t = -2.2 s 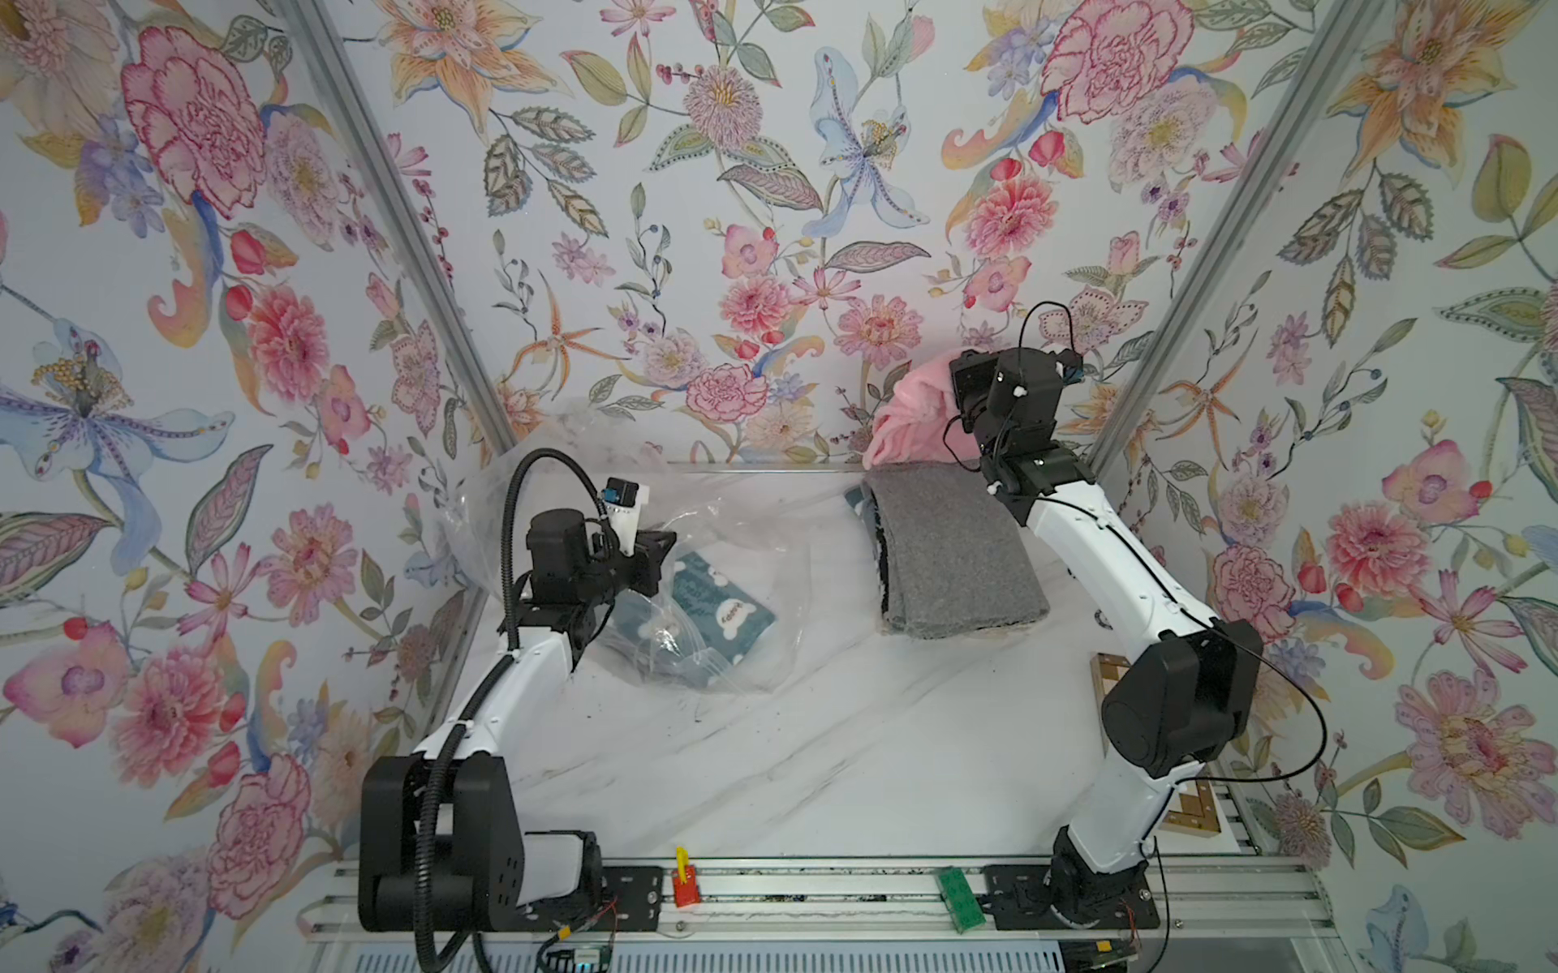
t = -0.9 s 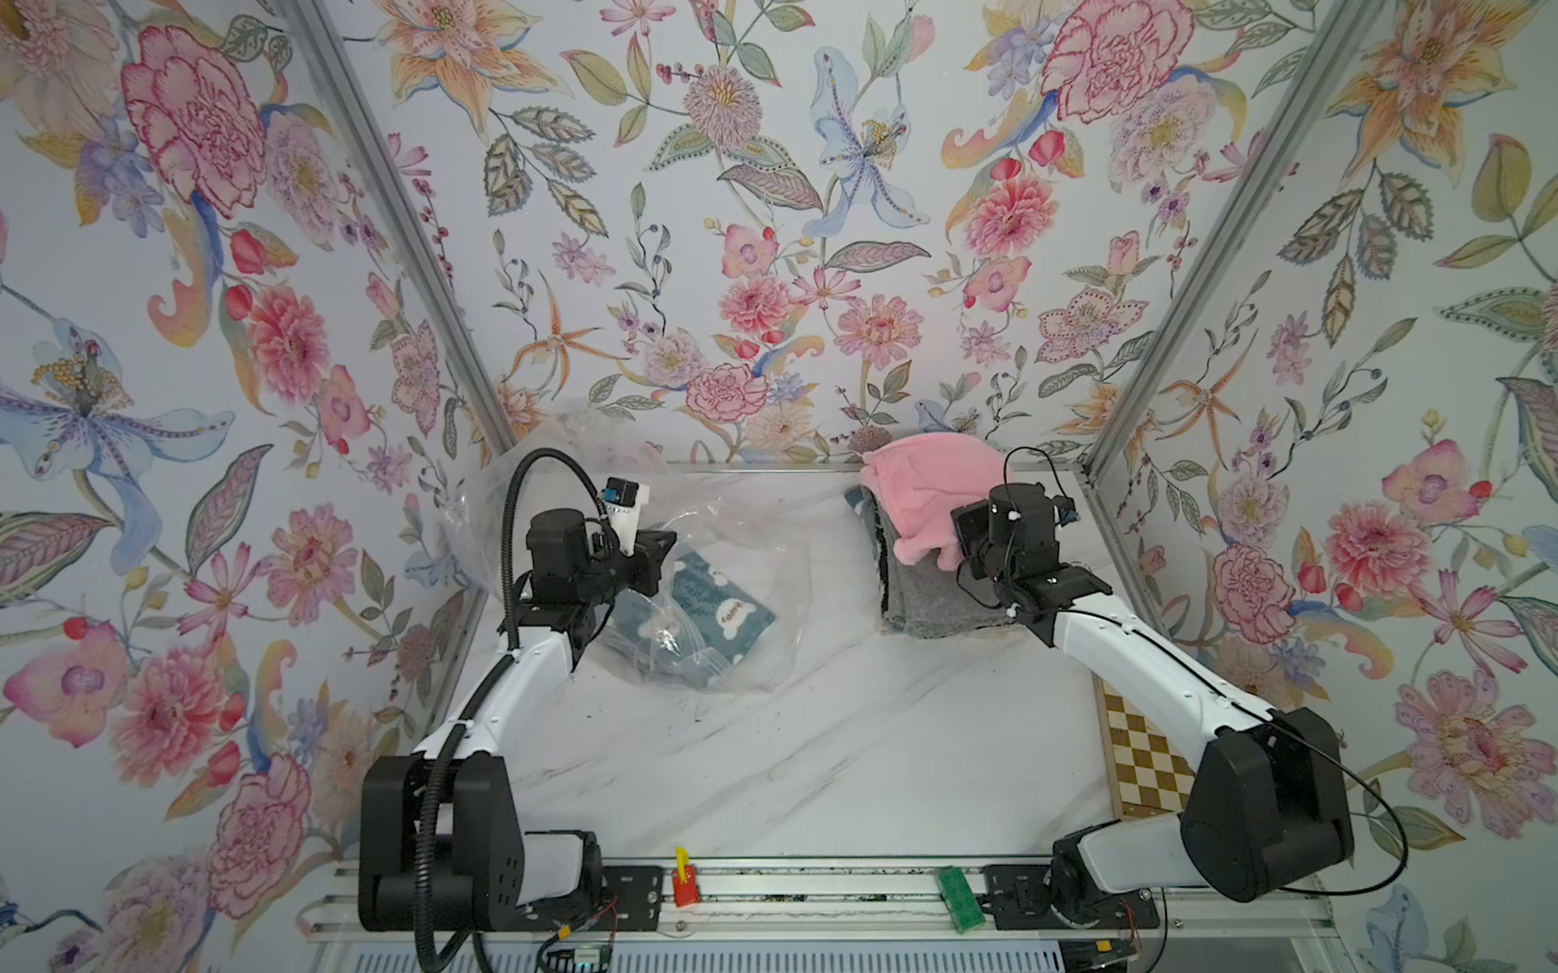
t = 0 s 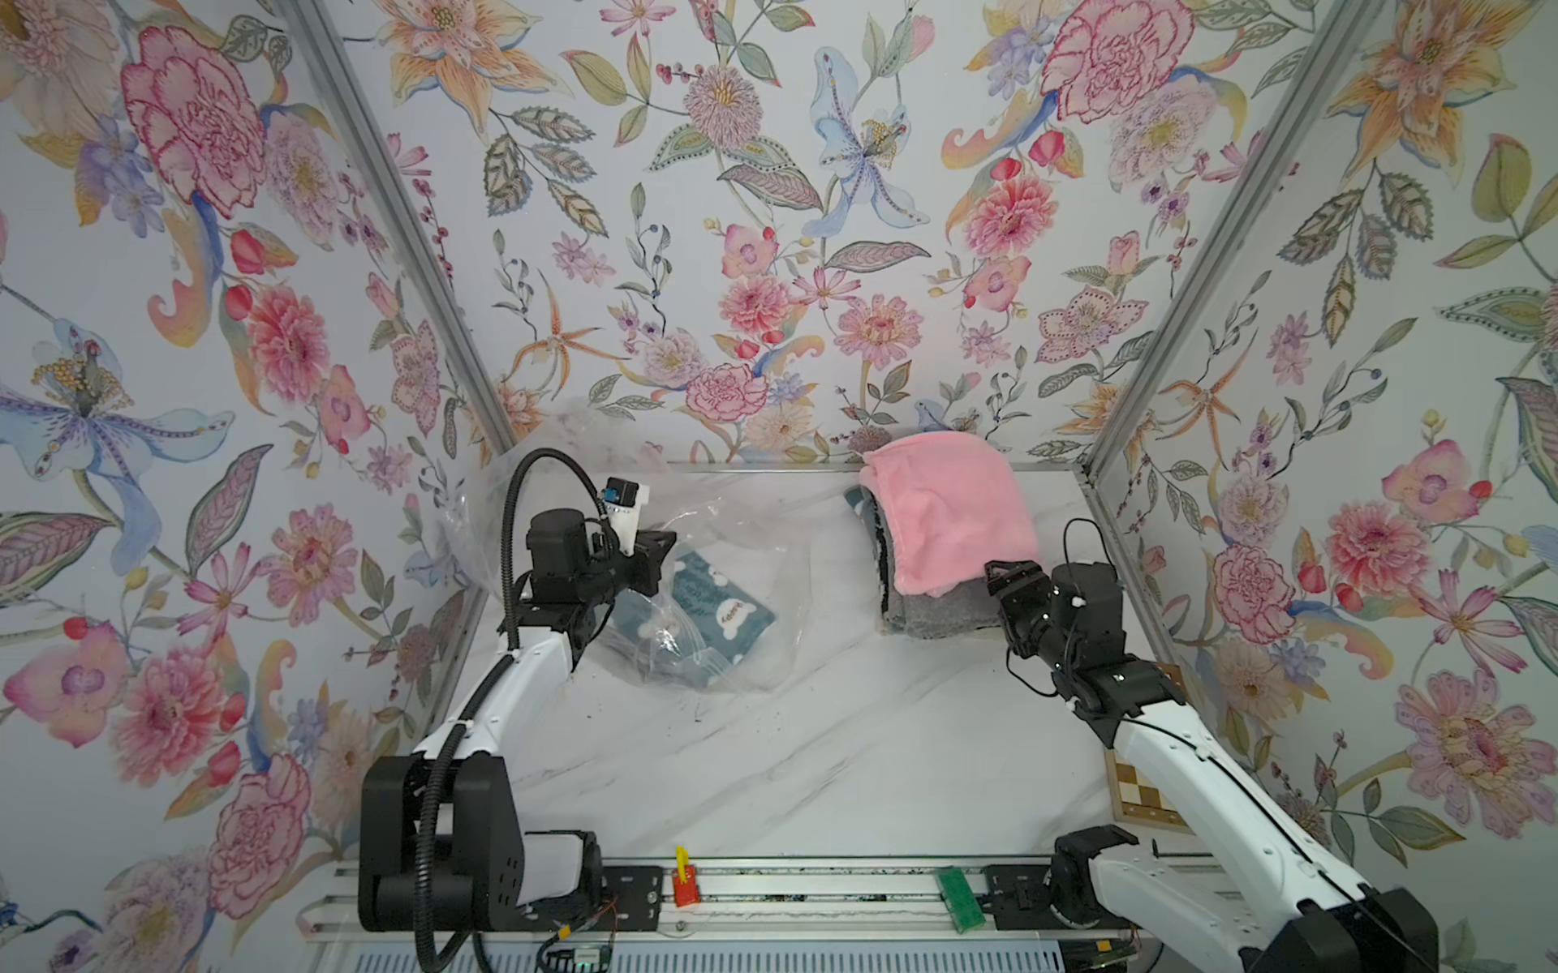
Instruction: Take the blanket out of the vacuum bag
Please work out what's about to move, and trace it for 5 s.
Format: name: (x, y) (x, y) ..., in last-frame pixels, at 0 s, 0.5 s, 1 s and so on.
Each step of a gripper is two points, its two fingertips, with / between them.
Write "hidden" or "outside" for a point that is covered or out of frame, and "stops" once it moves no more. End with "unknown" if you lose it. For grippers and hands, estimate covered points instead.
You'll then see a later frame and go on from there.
robot's right gripper: (990, 565)/(1004, 603) (1008, 573)/(1020, 616) (1023, 572)/(1032, 614) (1041, 574)/(1045, 616) (1048, 569)/(1050, 604) (1046, 571)/(1048, 596) (1049, 569)/(1049, 571) (1070, 570)/(1071, 573) (1015, 540)/(1078, 559) (954, 608)/(997, 554) (956, 611)/(959, 553)

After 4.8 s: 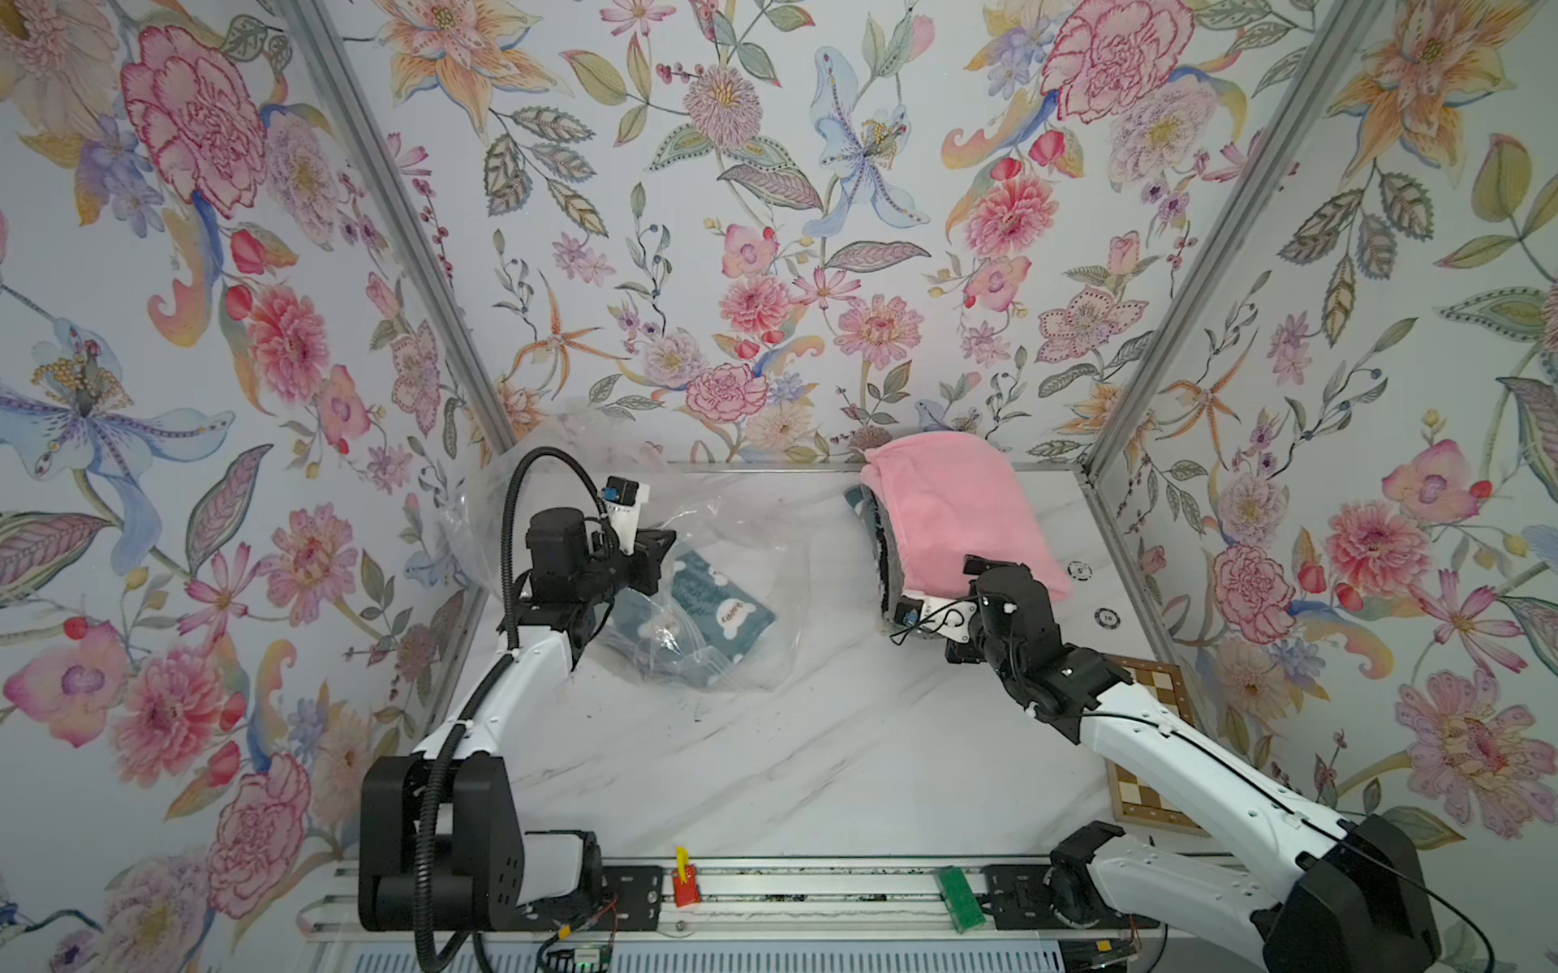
robot's right gripper: (956, 619)/(970, 558) (948, 603)/(947, 555) (948, 572)/(951, 555) (941, 560)/(942, 558) (932, 595)/(953, 550) (932, 610)/(950, 559) (930, 601)/(939, 570) (935, 566)/(936, 564) (925, 555)/(932, 543) (941, 539)/(999, 496) (934, 557)/(979, 555)

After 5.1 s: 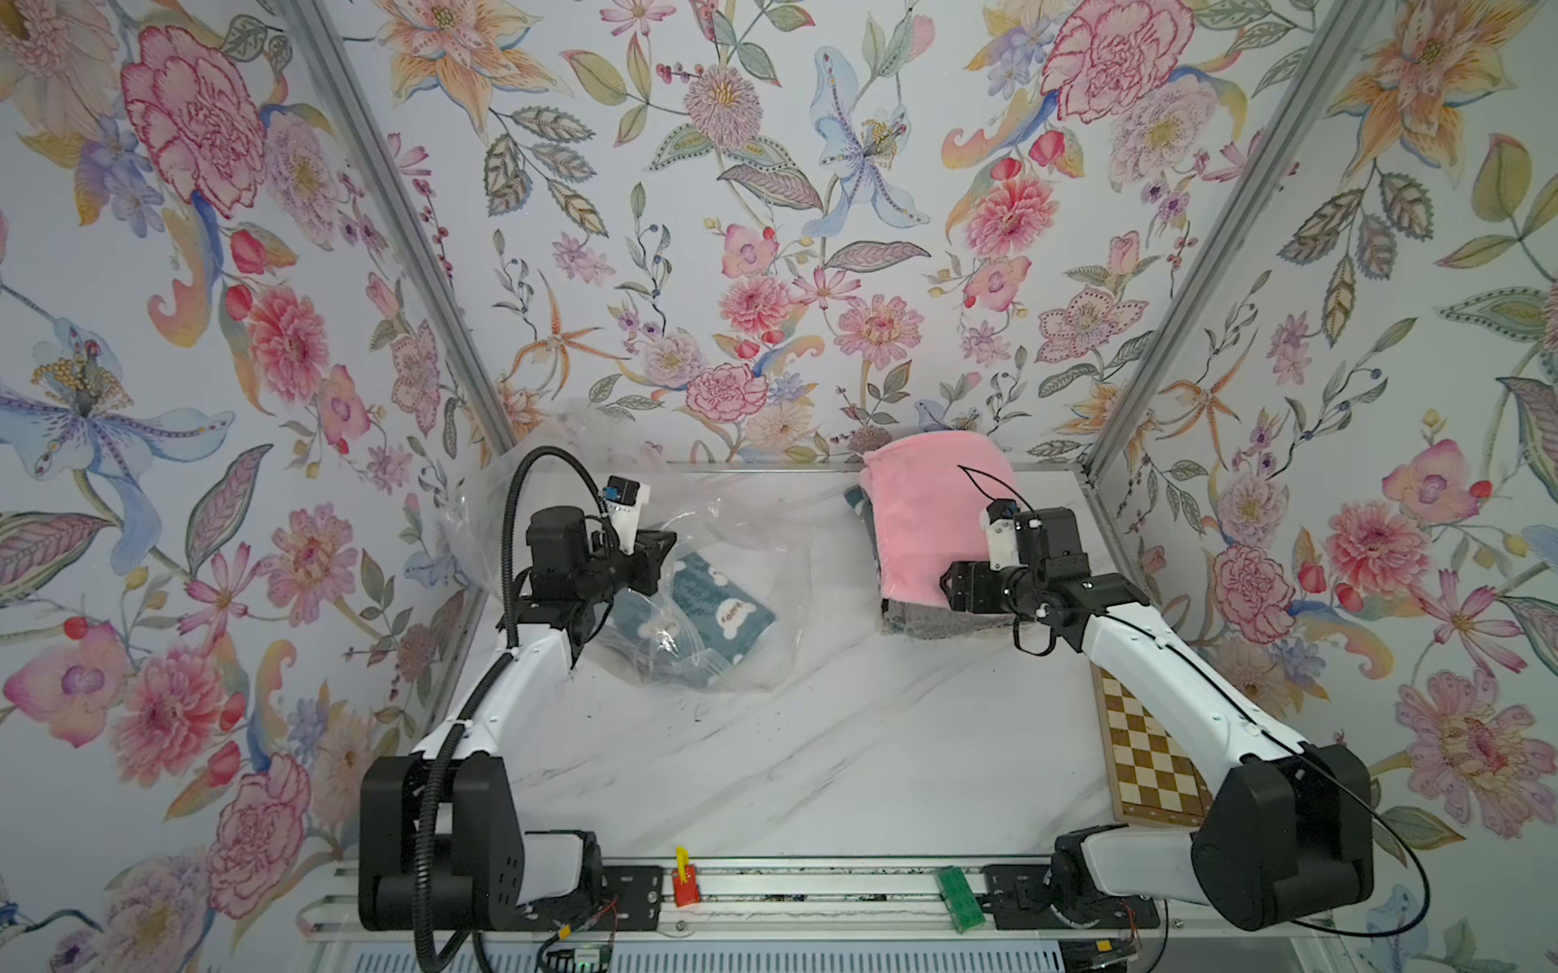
robot's left gripper: (671, 536)/(674, 537) (671, 537)/(675, 538) (671, 536)/(675, 537) (671, 536)/(674, 537) (670, 536)/(673, 537) (670, 536)/(673, 537) (688, 541)/(688, 541) (693, 540)/(693, 540) (709, 542)/(709, 542) stops
robot's right gripper: (942, 582)/(989, 582) (940, 594)/(995, 587) (914, 610)/(967, 598) (942, 549)/(1001, 542) (952, 480)/(1003, 483) (954, 476)/(1011, 476) (935, 532)/(983, 528) (892, 609)/(922, 618) (849, 643)/(877, 663) (763, 622)/(791, 643) (743, 634)/(770, 659)

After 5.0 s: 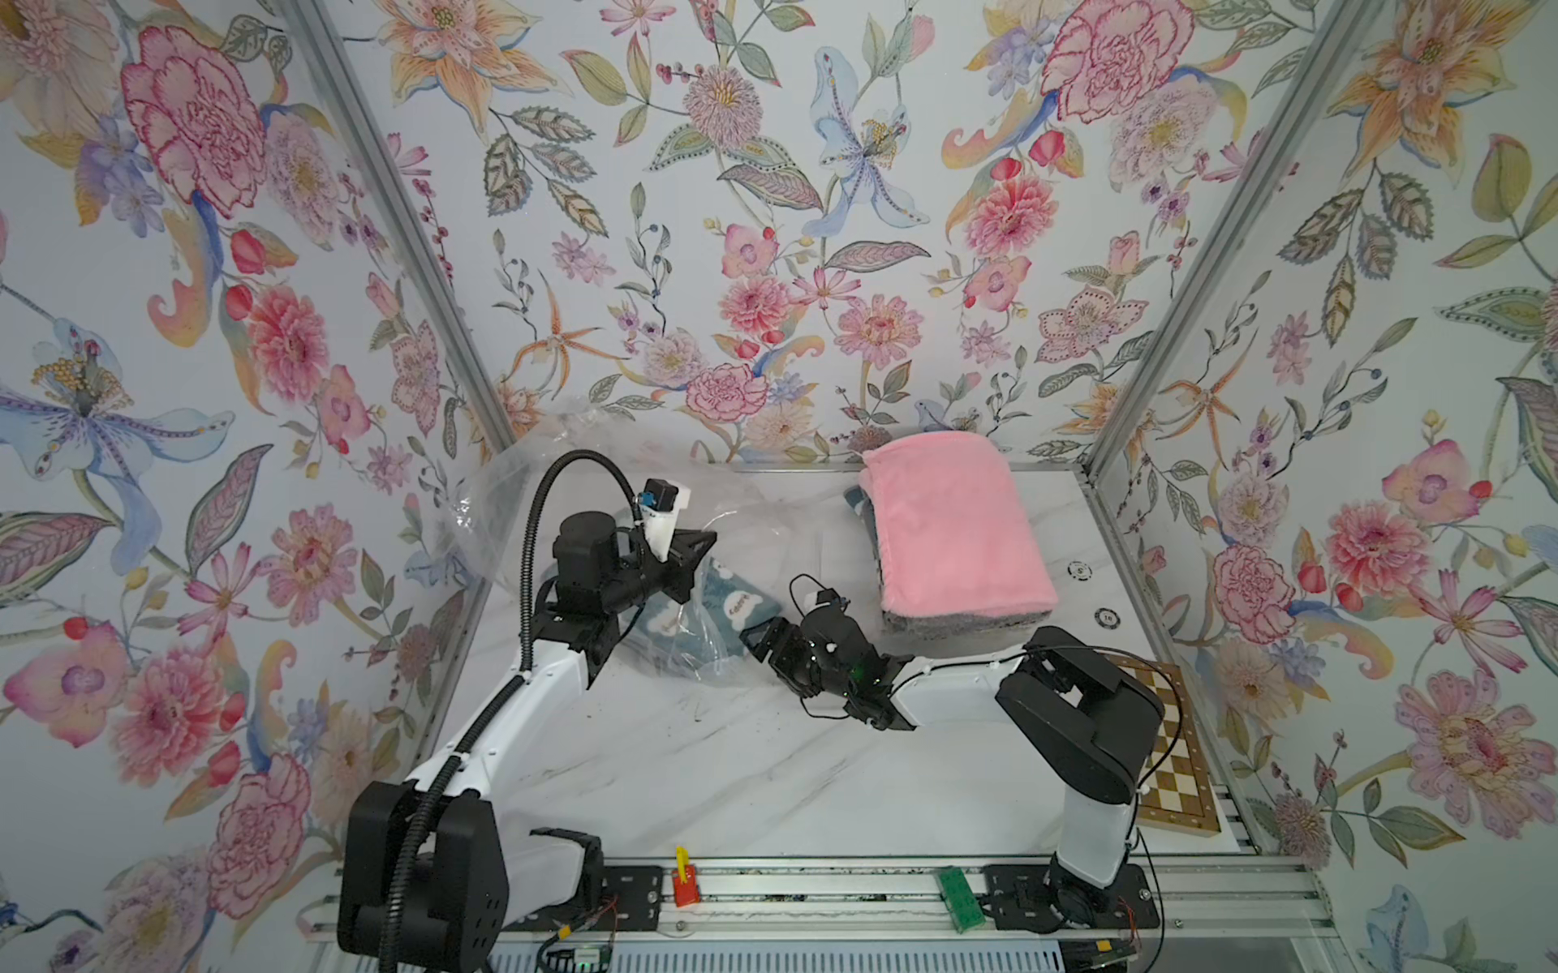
blue blanket with white clouds: (699, 615) (699, 615) (699, 615) (696, 613) (691, 598) (716, 613) (724, 620) (727, 624) (726, 627) (732, 624) (753, 617)
robot's right gripper: (743, 634)/(770, 659) (728, 622)/(754, 648) (717, 616)/(735, 636) (715, 616)/(716, 617) (722, 574)/(723, 575) (771, 626)/(772, 627) (794, 659)/(800, 662) (762, 674)/(780, 690) (747, 678)/(757, 694) (756, 653)/(757, 654) (755, 605)/(756, 606)

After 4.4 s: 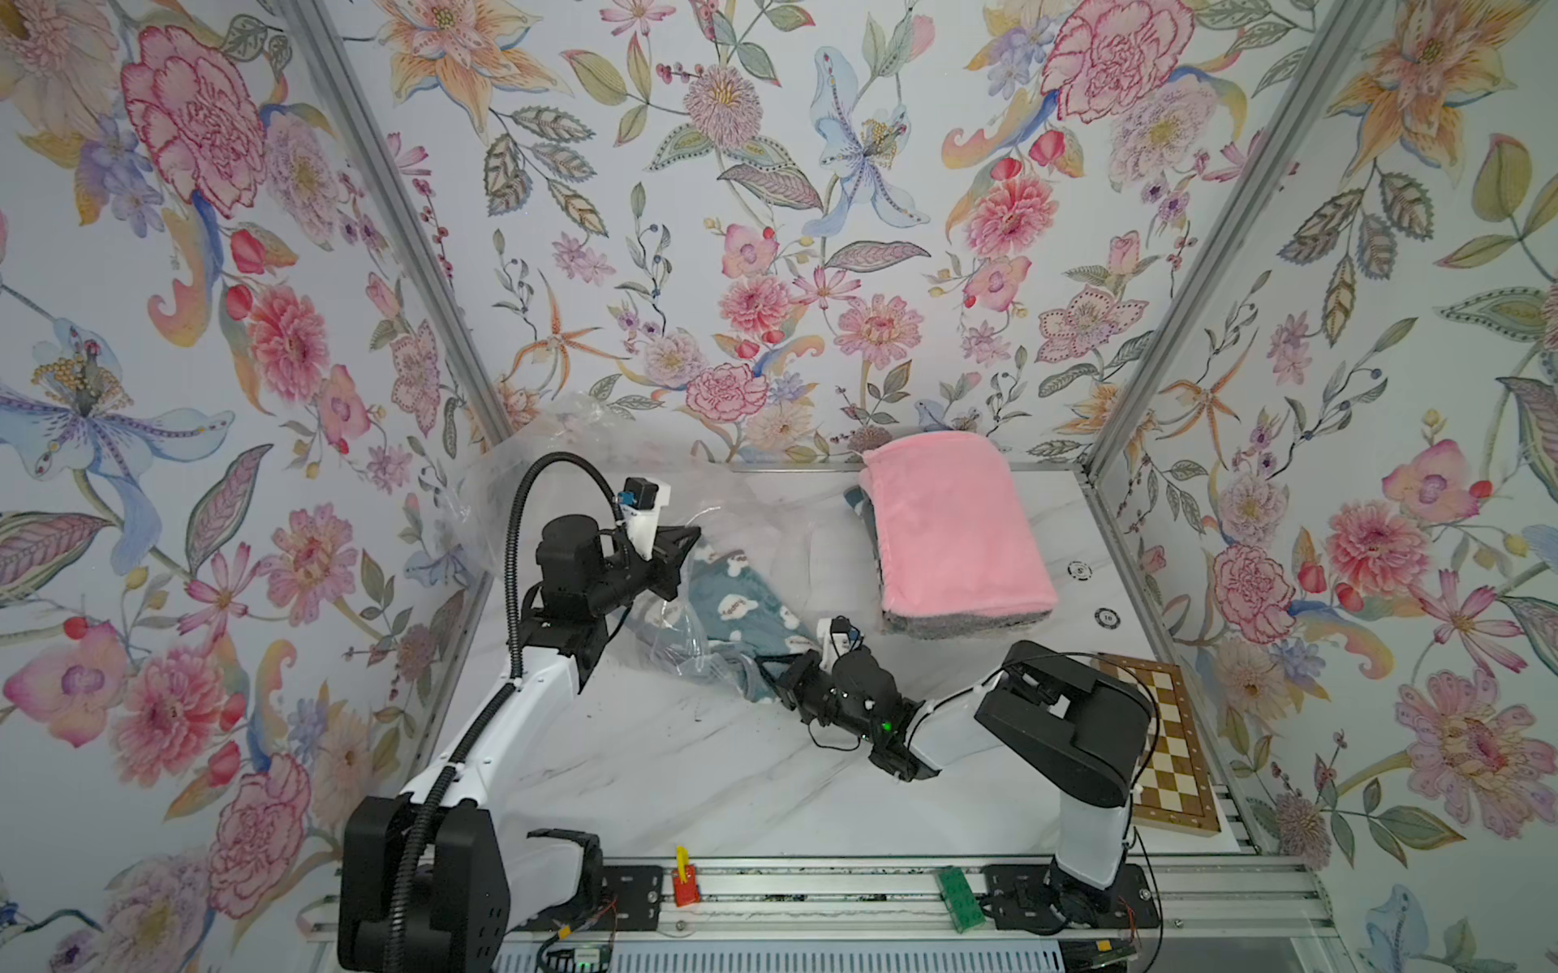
blue blanket with white clouds: (728, 625) (749, 619) (769, 612) (793, 590) (814, 541) (817, 504) (816, 457) (837, 408) (882, 376) (916, 366) (925, 375)
robot's right gripper: (756, 662)/(756, 663) (749, 607)/(750, 608) (779, 581)/(779, 582) (815, 537)/(816, 538) (839, 469)/(840, 471) (839, 414)/(840, 415) (839, 374)/(840, 376) (862, 304)/(862, 306) (911, 305)/(910, 307) (943, 293)/(943, 294) (953, 293)/(953, 295)

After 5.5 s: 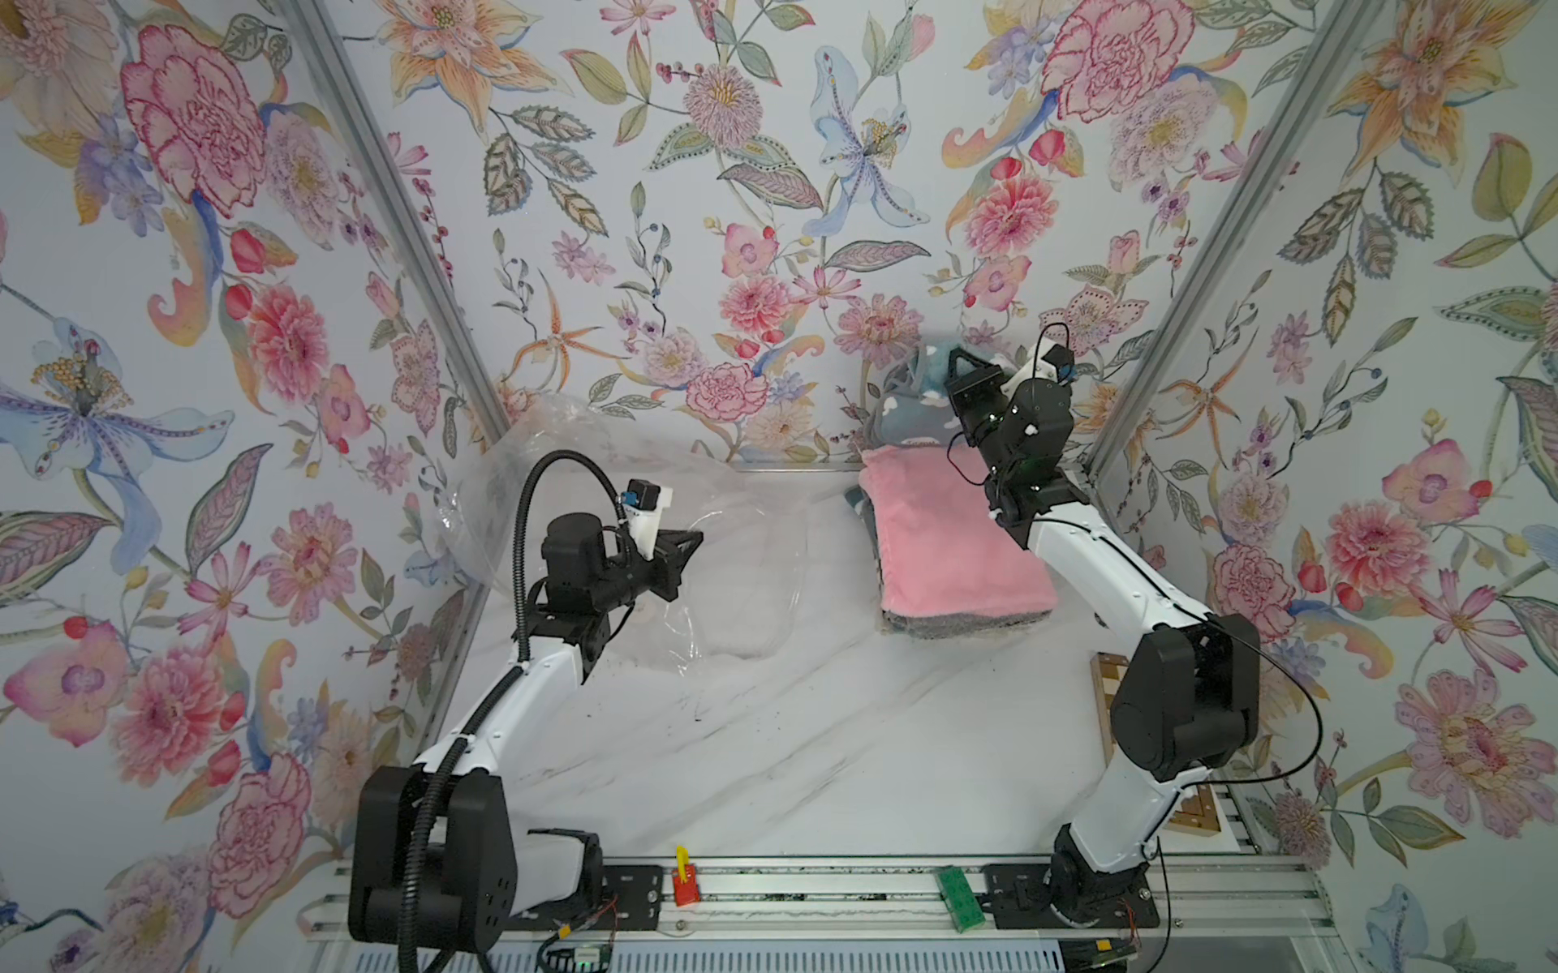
blue blanket with white clouds: (930, 404) (932, 445) (940, 476) (944, 502) stops
robot's left gripper: (701, 537)/(701, 537) (704, 536)/(704, 537) (708, 537)/(708, 537) (714, 542)/(714, 542) (719, 546)/(719, 546) (726, 552)/(726, 552) stops
robot's right gripper: (954, 352)/(954, 353) (937, 433)/(938, 435) (937, 499)/(938, 500) (938, 543)/(943, 558) (950, 565)/(967, 599) (1008, 575)/(1023, 607) (1002, 570)/(1012, 594) (1002, 569)/(1009, 586) (995, 572)/(1002, 592) (988, 586)/(992, 596) (1009, 540)/(1009, 541)

